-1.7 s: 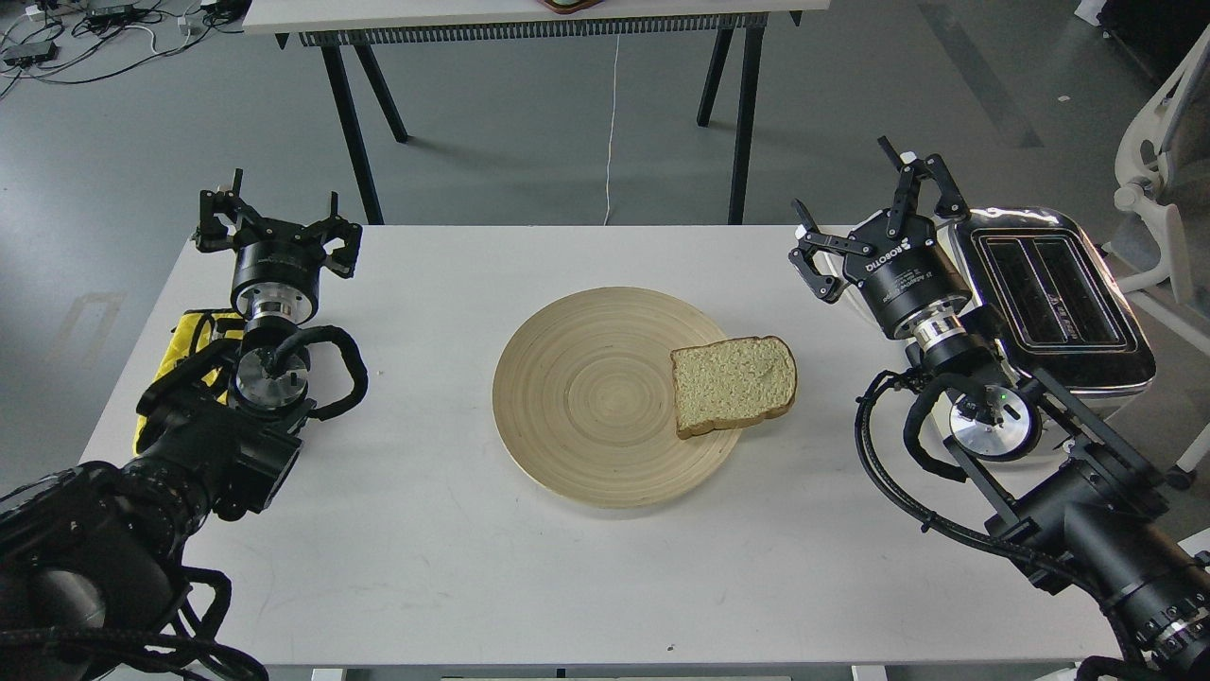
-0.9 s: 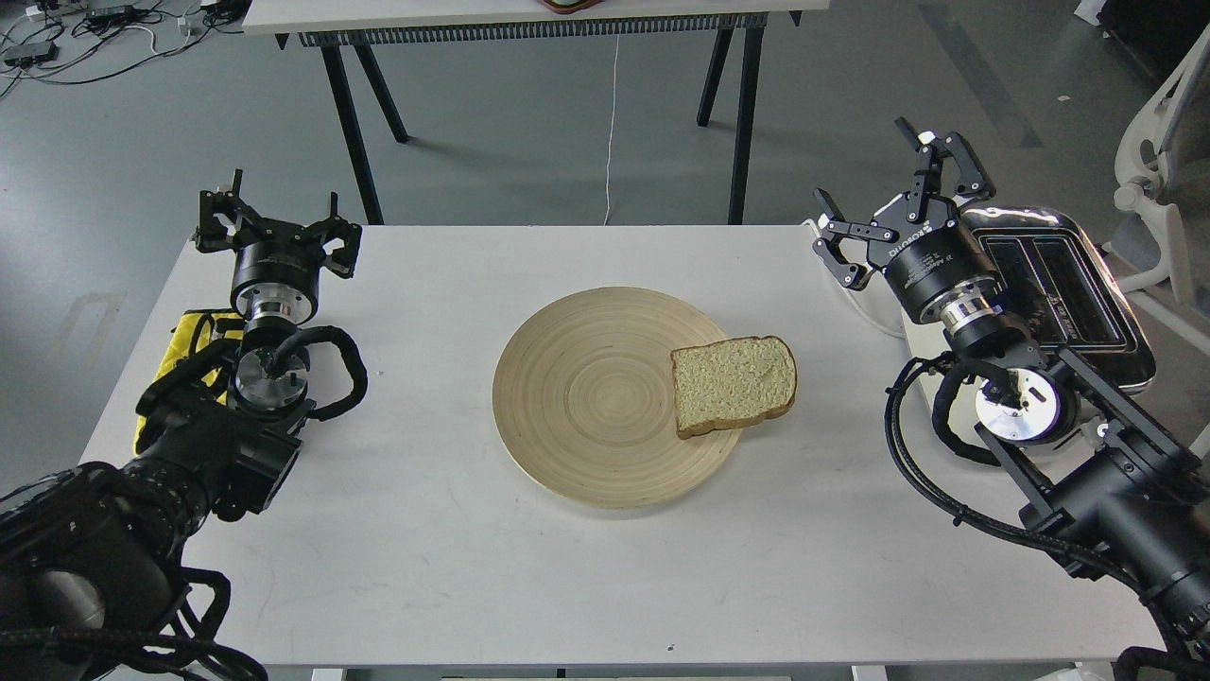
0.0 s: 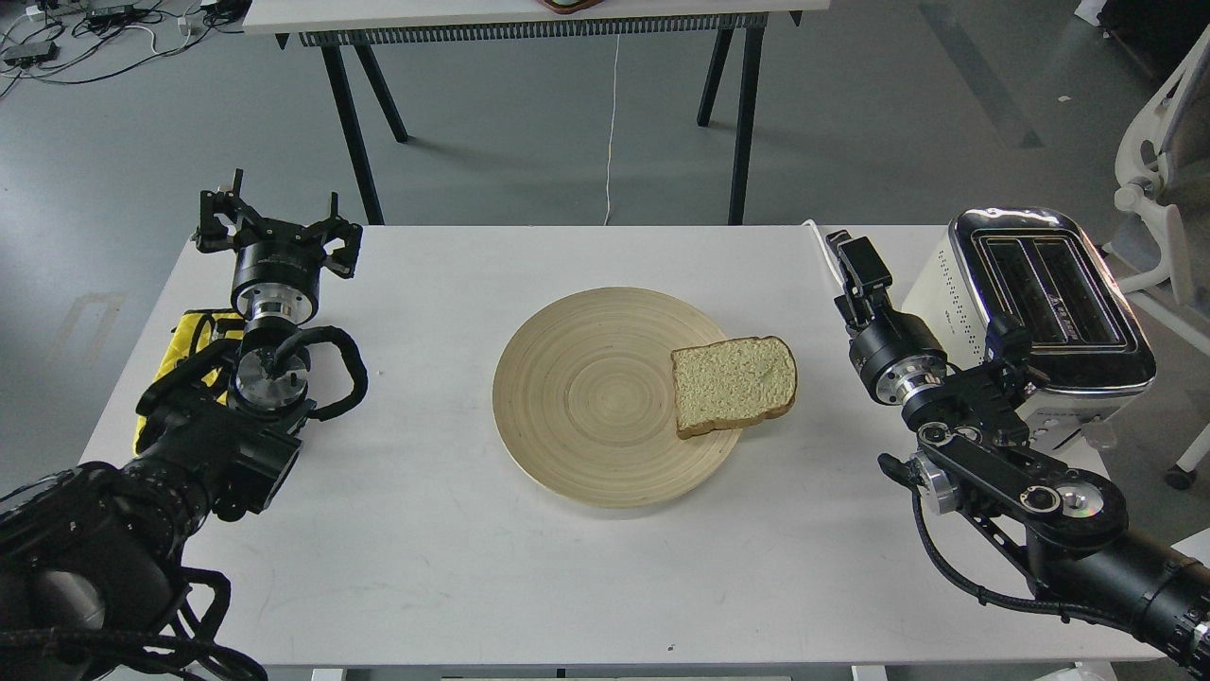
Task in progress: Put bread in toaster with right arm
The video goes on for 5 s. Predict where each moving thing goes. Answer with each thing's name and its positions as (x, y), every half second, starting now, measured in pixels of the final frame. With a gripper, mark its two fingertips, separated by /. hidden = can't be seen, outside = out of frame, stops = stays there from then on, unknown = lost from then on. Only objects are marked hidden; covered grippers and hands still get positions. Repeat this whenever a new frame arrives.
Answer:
slice of bread: (732, 384) (732, 384) (732, 384) (730, 384) (724, 383) (720, 378) (795, 266) (960, 118) (1067, 162) (1167, 212) (1132, 232)
robot's right gripper: (838, 243)/(845, 299) (821, 314)/(842, 364) (796, 343)/(820, 391) (763, 349)/(780, 384) (760, 354)/(770, 374) (762, 357)/(765, 363) (789, 278)/(791, 284) (1017, 94)/(1017, 102) outside outside (1179, 198)/(1187, 201)

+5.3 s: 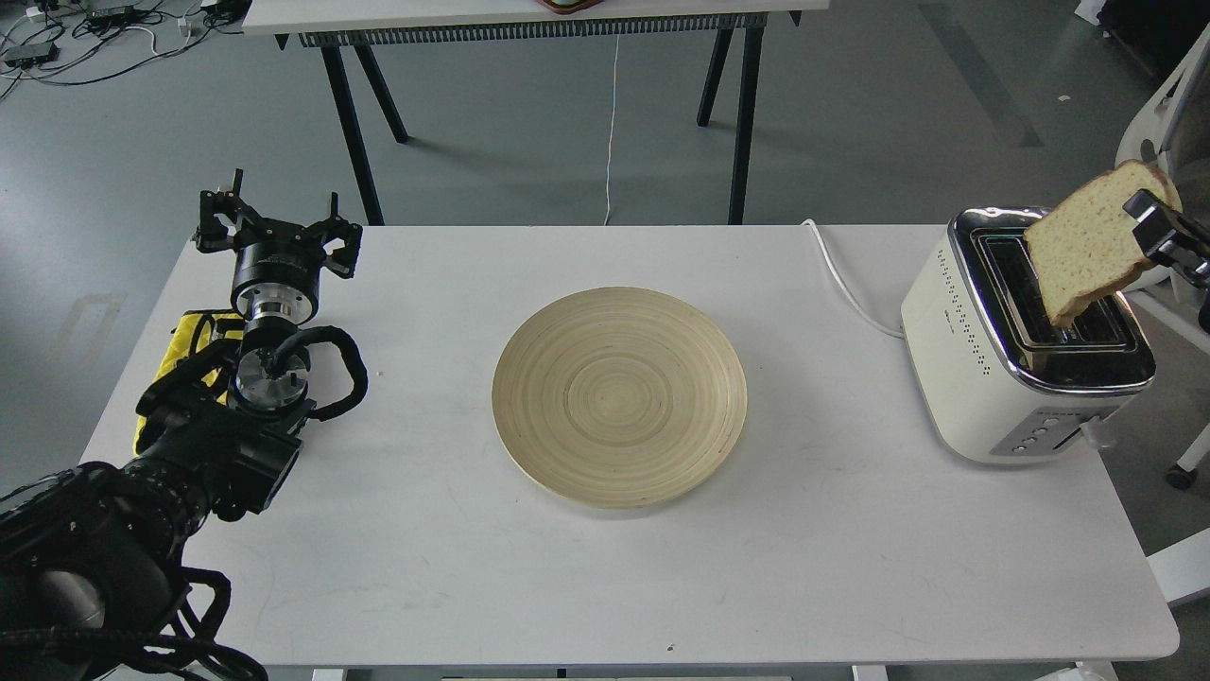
slice of bread: (1098, 240) (1078, 234) (1070, 229) (1067, 229) (1076, 235) (1076, 252) (1059, 269) (1029, 293) stops
robot's right gripper: (1143, 204)/(1150, 207) (1119, 193)/(1126, 196) (1115, 193)/(1122, 196) (1113, 189)/(1120, 192) (1139, 192)/(1146, 196) (1119, 216)/(1127, 219) (1083, 237)/(1103, 246) (1067, 228)/(1098, 241) (981, 177)/(1001, 209) (844, 183)/(832, 236) (876, 154)/(820, 225)

